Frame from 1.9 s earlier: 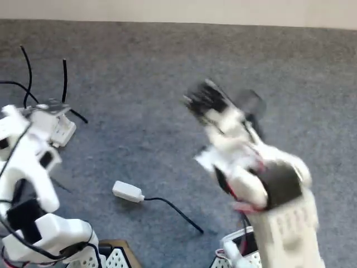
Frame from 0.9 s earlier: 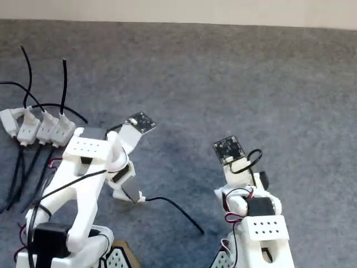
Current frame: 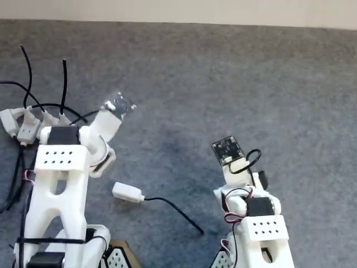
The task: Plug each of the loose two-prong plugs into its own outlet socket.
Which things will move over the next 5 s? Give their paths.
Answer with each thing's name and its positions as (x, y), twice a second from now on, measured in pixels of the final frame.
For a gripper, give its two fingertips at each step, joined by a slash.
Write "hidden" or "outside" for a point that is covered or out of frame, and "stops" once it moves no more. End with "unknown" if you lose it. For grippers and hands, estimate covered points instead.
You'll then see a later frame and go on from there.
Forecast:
white outlet socket with black cord: (129, 193) (127, 198) (124, 209) (123, 203) (118, 169) (136, 169) (141, 170) stops
left gripper: (103, 178)/(89, 170) (116, 189)/(99, 181) (112, 215)/(110, 197) (123, 218)/(123, 194) (117, 182)/(115, 161) (145, 180)/(134, 159) (141, 166)/(130, 151) (116, 151)/(106, 147) (109, 149)/(100, 148) stops
right gripper: (229, 185)/(239, 181) (229, 185)/(239, 181) (229, 186)/(239, 181) (229, 186)/(239, 181) (229, 186)/(239, 181) (229, 186)/(239, 181) (229, 186)/(239, 181) (229, 177)/(241, 172) (220, 167)/(238, 160) (221, 161)/(239, 156) (223, 159)/(239, 154)

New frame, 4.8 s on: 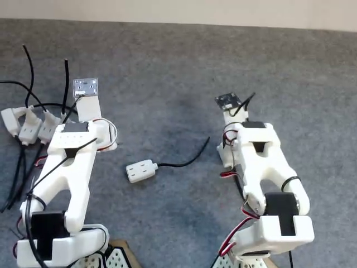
white two-prong plug with black cord: (228, 155) (227, 155) (225, 156) (224, 156) (225, 158) (224, 162) (224, 162) (224, 162) (224, 163) hidden hidden
right gripper: (223, 159)/(240, 154) (222, 159)/(237, 154) (218, 159)/(233, 155) (218, 160)/(231, 155) (219, 161)/(231, 157) (219, 164)/(230, 160) (219, 164)/(230, 160) (219, 165)/(230, 161) (214, 166)/(225, 162) (204, 169)/(214, 163) (190, 174)/(199, 167)

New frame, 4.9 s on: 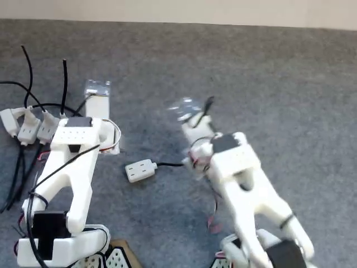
left gripper: (113, 153)/(103, 151) (120, 149)/(100, 143) (142, 177)/(120, 166) (146, 180)/(126, 170) (147, 181)/(127, 172) (108, 165)/(89, 157) (59, 143)/(42, 138) (30, 129)/(13, 126) (28, 129)/(12, 126) (27, 128)/(11, 126) (24, 130)/(9, 128)
right gripper: (195, 171)/(205, 165) (170, 184)/(176, 176) (167, 192)/(173, 183) (164, 186)/(171, 178) (164, 181)/(171, 172) (160, 175)/(165, 166) (155, 170)/(157, 160) (152, 168)/(152, 157) (152, 171)/(152, 160) (152, 174)/(151, 163) (147, 174)/(146, 163)

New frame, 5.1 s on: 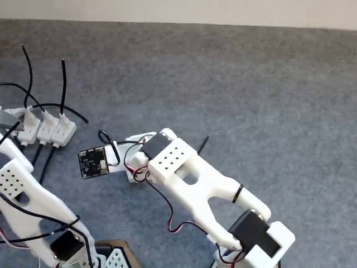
white outlet socket with black cord: (141, 170) (141, 170) (138, 170) (138, 171) (137, 171) (136, 172) (131, 172) stops
white two-prong plug with black cord: hidden hidden (156, 166) (152, 165) (148, 164) (146, 164) (139, 164) (133, 166) (132, 169) stops
left gripper: (23, 131)/(9, 128) (21, 131)/(7, 128) (21, 131)/(7, 128) (21, 131)/(7, 128) (21, 131)/(7, 128) (21, 131)/(7, 128) (21, 131)/(7, 128) (23, 133)/(8, 129) (25, 133)/(9, 130) (40, 133)/(20, 127) (77, 150)/(52, 137)
right gripper: (146, 174)/(144, 163) (150, 170)/(148, 159) (156, 173)/(155, 161) (152, 171)/(151, 160) (148, 170)/(146, 158) (146, 170)/(144, 159) (139, 170)/(137, 159) (133, 172)/(131, 161) (132, 174)/(129, 163) (133, 161)/(136, 146) (166, 126)/(177, 113)

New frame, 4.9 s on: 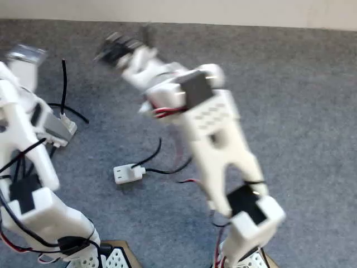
white outlet socket with black cord: (129, 173) (129, 173) (130, 173) (127, 169) (86, 138) stops
white two-prong plug with black cord: (132, 170) (130, 168) (131, 167) (128, 161) (85, 126) (86, 128) hidden (86, 128) stops
left gripper: (69, 141)/(42, 130) (110, 187)/(88, 167) (126, 187)/(116, 167) (127, 181)/(117, 162) (92, 151)/(77, 134) (83, 138)/(64, 132) (90, 149)/(78, 140) (114, 173)/(105, 169) (116, 183)/(108, 179) (116, 180)/(109, 176) (117, 180)/(109, 176)
right gripper: (150, 122)/(160, 107) (230, 143)/(247, 138) (228, 174)/(242, 170) (226, 185)/(239, 181) (226, 186)/(238, 181) (226, 186)/(237, 182) (226, 186)/(237, 182) (232, 184)/(242, 181) (238, 176)/(245, 175) (236, 182)/(243, 180) (236, 184)/(243, 182)

